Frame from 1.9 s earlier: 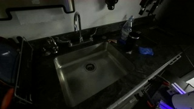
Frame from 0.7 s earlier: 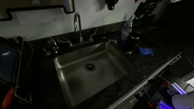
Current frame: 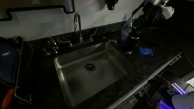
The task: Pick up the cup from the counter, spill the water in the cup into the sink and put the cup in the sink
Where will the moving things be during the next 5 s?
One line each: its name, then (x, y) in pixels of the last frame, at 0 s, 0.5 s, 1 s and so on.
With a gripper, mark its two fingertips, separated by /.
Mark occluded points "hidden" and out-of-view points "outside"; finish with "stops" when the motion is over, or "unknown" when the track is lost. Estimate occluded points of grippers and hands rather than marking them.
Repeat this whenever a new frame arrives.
black tumbler cup: (131, 42) (131, 42) (131, 42) (131, 42) (131, 42) (131, 41) (126, 44) (121, 46) (116, 55) (112, 66) (108, 70)
gripper: (137, 27)/(132, 30) (133, 32)/(130, 37) (134, 34)/(132, 40) (134, 38)/(132, 42) (133, 39)/(132, 40) (132, 39)/(132, 40) (127, 37)/(126, 38) (121, 40)/(121, 41) (117, 51)/(117, 51) (113, 62)/(113, 63) (109, 65)/(108, 65)

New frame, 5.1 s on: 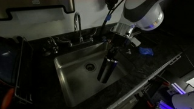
black tumbler cup: (107, 70) (100, 67) (92, 69) (86, 68) (82, 68) (80, 68) (79, 68) (78, 67) (77, 66) (75, 63) (74, 62)
gripper: (108, 64)/(108, 64) (101, 61)/(100, 61) (93, 62)/(92, 62) (88, 61)/(87, 60) (85, 60)/(85, 60) (84, 60)/(83, 60) (83, 60)/(83, 60) (83, 60)/(83, 60) (83, 59)/(82, 58) (81, 55)/(81, 54) (80, 54)/(80, 53)

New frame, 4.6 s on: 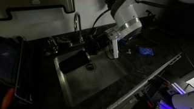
black tumbler cup: (75, 62) (74, 61) (73, 61) (73, 60) (72, 59) (71, 58) (70, 54) (72, 54) (86, 61) (99, 67) (110, 65)
gripper: (81, 55)/(80, 54) (80, 54)/(80, 53) (80, 54)/(80, 53) (80, 53)/(80, 52) (80, 51)/(79, 50) (79, 51)/(79, 50) (78, 47)/(78, 46) (78, 47)/(78, 46) (88, 59)/(88, 58) (100, 59)/(100, 59) (109, 63)/(109, 63)

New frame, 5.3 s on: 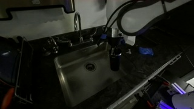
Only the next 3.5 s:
black tumbler cup: (115, 60) (113, 50) (111, 50) (109, 54) (108, 59) (108, 63) (107, 65) (107, 65)
gripper: (114, 58)/(113, 59) (111, 50)/(111, 50) (108, 50)/(108, 50) (106, 52)/(105, 52) (105, 58)/(104, 58) (105, 61)/(105, 62) (107, 61)/(104, 64) (109, 57)/(101, 62)

